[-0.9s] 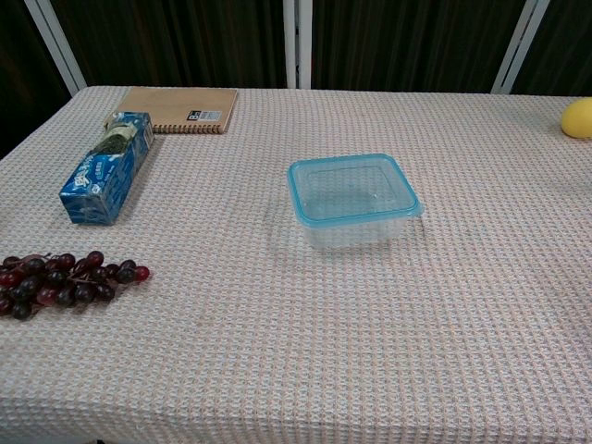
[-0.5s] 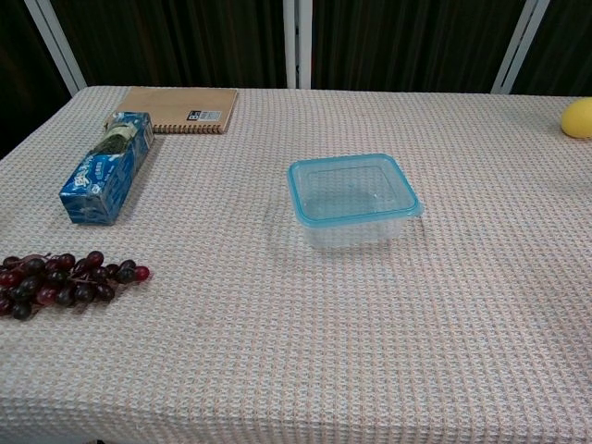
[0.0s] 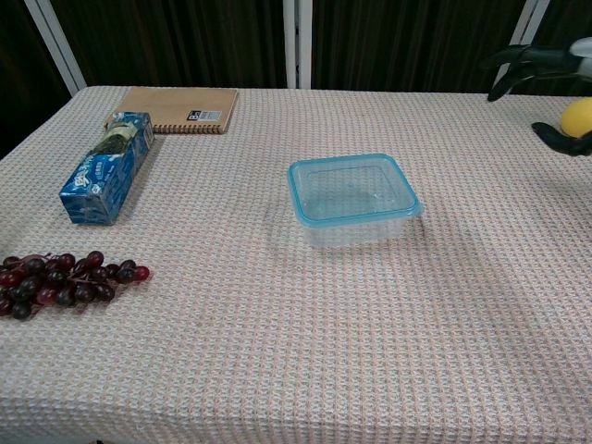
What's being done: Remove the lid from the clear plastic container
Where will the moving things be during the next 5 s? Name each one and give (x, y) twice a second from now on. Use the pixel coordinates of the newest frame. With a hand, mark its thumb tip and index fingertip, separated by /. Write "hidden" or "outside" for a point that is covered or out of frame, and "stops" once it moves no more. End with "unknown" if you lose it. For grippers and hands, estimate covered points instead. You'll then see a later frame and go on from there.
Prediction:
blue plastic lid: (353, 189) (353, 189) (353, 204) (354, 215) (354, 216) (354, 216) (355, 216) (355, 216) (346, 203) (339, 192) (339, 192)
clear plastic container: (352, 202) (352, 202) (352, 216) (352, 227) (352, 227) (352, 227) (353, 227) (353, 227) (346, 214) (339, 204) (339, 203)
left robot hand: outside outside outside (23, 206)/(92, 102) (195, 230)/(284, 128) (276, 247)/(356, 160) (292, 249)/(361, 172) (306, 251)/(369, 174) (310, 241)/(360, 166) (307, 233)/(348, 161) (308, 231)/(348, 160)
right robot hand: (534, 126)/(489, 99) (434, 130)/(399, 143) (405, 150)/(371, 182) (442, 158)/(410, 132) (542, 97)/(513, 39) (567, 98)/(537, 35) (567, 110)/(538, 48) (568, 119)/(539, 57) (519, 168)/(490, 113) (426, 235)/(401, 181) (393, 240)/(371, 187)

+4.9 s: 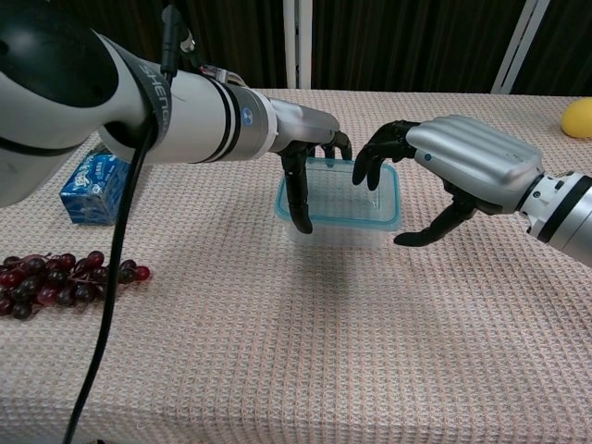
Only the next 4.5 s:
blue plastic lid: (339, 192) (339, 191) (337, 189) (337, 189) (333, 191) (340, 194) (336, 180) (347, 142) (450, 108) (488, 171)
clear plastic container: (339, 203) (339, 203) (337, 203) (337, 203) (334, 205) (343, 213) stops
left robot hand: (308, 231)/(348, 160) (308, 232)/(347, 160) (307, 231)/(345, 160) (307, 231)/(343, 160) (303, 233)/(338, 162) (313, 239)/(345, 170) (307, 237)/(349, 162) (272, 209)/(317, 126) (174, 150)/(198, 71) (74, 143)/(98, 46)
right robot hand: (395, 241)/(372, 189) (387, 236)/(365, 182) (386, 226)/(366, 172) (386, 220)/(369, 169) (380, 216)/(365, 168) (381, 206)/(373, 165) (369, 197)/(384, 182) (374, 161)/(411, 162) (467, 121)/(503, 123) (516, 201)/(470, 123)

